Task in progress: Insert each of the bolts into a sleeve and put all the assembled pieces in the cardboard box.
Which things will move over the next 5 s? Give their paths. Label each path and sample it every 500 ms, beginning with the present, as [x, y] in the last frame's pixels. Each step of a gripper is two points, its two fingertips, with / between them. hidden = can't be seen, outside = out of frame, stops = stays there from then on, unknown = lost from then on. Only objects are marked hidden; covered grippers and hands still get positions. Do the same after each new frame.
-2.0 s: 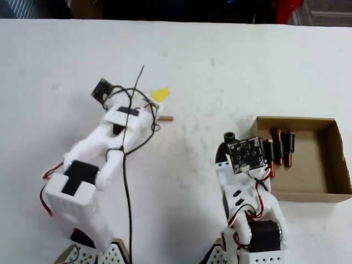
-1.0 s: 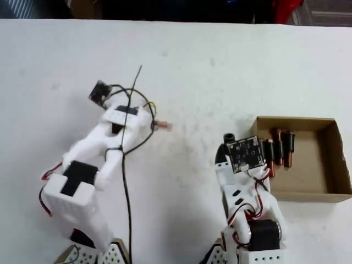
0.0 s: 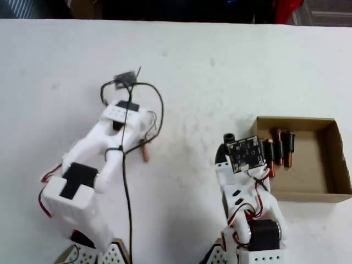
copper bolt: [142, 144] [129, 160] [117, 160] [116, 161] [116, 160] stops
black sleeve: [229, 141] [229, 141] [229, 141] [229, 142] [229, 142] [229, 142] [229, 142] [229, 142] [229, 142] [222, 144] [204, 149]
left gripper: [137, 137]/[146, 135] [124, 152]/[134, 153] [115, 153]/[124, 155] [114, 152]/[123, 155] [114, 152]/[122, 155] [113, 152]/[122, 155] [113, 152]/[122, 154] [113, 151]/[122, 153] [113, 151]/[122, 152] [115, 150]/[124, 151] [112, 151]/[122, 153]
right gripper: [223, 144]/[235, 141] [223, 144]/[235, 141] [222, 145]/[235, 141] [222, 145]/[235, 142] [222, 145]/[235, 142] [222, 145]/[235, 142] [222, 145]/[235, 142] [222, 145]/[235, 142] [222, 145]/[235, 142] [215, 148]/[228, 144] [198, 153]/[209, 147]

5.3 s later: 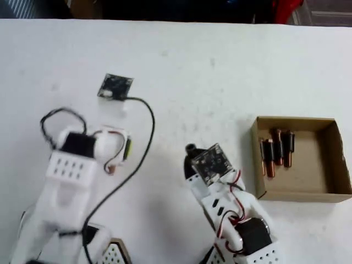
copper bolt: [113, 158] [110, 139] [106, 135] [120, 133] [133, 132] [140, 132] [141, 133] [142, 135] [144, 141] [146, 147] [149, 153]
black sleeve: [193, 152] [166, 157] [159, 152] [155, 153] [151, 154] [150, 154] [152, 154] [153, 154] [152, 155] stops
left gripper: [109, 153]/[118, 155] [105, 134]/[115, 136] [96, 128]/[110, 129] [109, 126]/[124, 126] [123, 124]/[138, 124] [129, 123]/[145, 123] [130, 124]/[146, 124] [130, 125]/[146, 125] [133, 131]/[148, 132] [136, 138]/[150, 139] [138, 144]/[154, 147]
right gripper: [186, 156]/[197, 149] [160, 159]/[169, 150] [152, 155]/[163, 146] [148, 156]/[159, 146] [145, 157]/[154, 146] [144, 158]/[153, 146] [146, 157]/[155, 146] [147, 157]/[156, 146] [146, 158]/[155, 147] stops

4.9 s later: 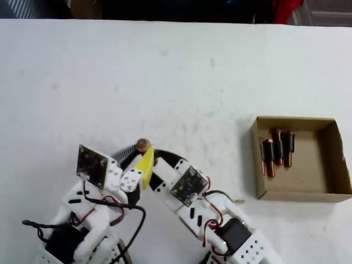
copper bolt: [148, 152] [153, 155] [154, 155] [154, 155] [157, 153] [160, 151] [161, 150] [169, 148] [195, 141] [224, 130] [273, 119]
black sleeve: [150, 156] [154, 155] [154, 155] [154, 155] [157, 153] [160, 151] [161, 150] [169, 147] [194, 140] [224, 130] [273, 117]
left gripper: [138, 144]/[152, 145] [140, 145]/[171, 158] [141, 139]/[177, 156] [113, 126]/[145, 137] [95, 127]/[116, 134] [81, 133]/[90, 135] [84, 142]/[88, 143] [93, 154]/[97, 155] [95, 165]/[98, 166] [99, 173]/[103, 174] [101, 174]/[105, 175]
right gripper: [145, 160]/[154, 149] [146, 156]/[157, 146] [146, 156]/[157, 146] [146, 156]/[157, 146] [149, 154]/[160, 144] [152, 151]/[164, 142] [153, 150]/[165, 141] [161, 147]/[173, 139] [186, 139]/[199, 132] [215, 128]/[230, 122] [265, 116]/[280, 114]

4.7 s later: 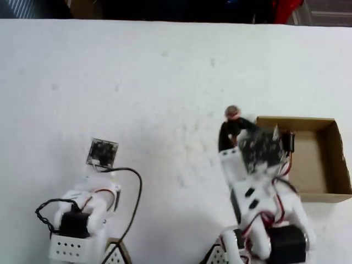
copper bolt: [234, 125] [293, 115] [304, 129] [304, 145] [304, 153] stops
black sleeve: [234, 125] [293, 113] [304, 126] [304, 141] [304, 148] stops
left gripper: [103, 174]/[107, 175] [101, 174]/[105, 175] [101, 174]/[105, 175] [101, 174]/[105, 175] [101, 174]/[105, 175] [101, 174]/[105, 175] [98, 174]/[102, 175] [94, 173]/[98, 173] stops
right gripper: [224, 123]/[240, 117] [286, 112]/[300, 113] [297, 125]/[311, 127] [297, 139]/[310, 142] [297, 142]/[315, 144] [285, 120]/[301, 120] [253, 112]/[268, 110] [228, 121]/[242, 118] [229, 143]/[240, 140] [230, 155]/[239, 153] [235, 158]/[243, 156]

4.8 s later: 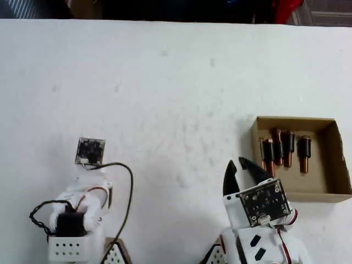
right gripper: [231, 160]/[239, 157] [242, 156]/[251, 155] [253, 144]/[263, 144] [244, 129]/[252, 128] [232, 140]/[240, 139] [227, 155]/[235, 153] [226, 167]/[233, 165] [225, 179]/[233, 177] stops

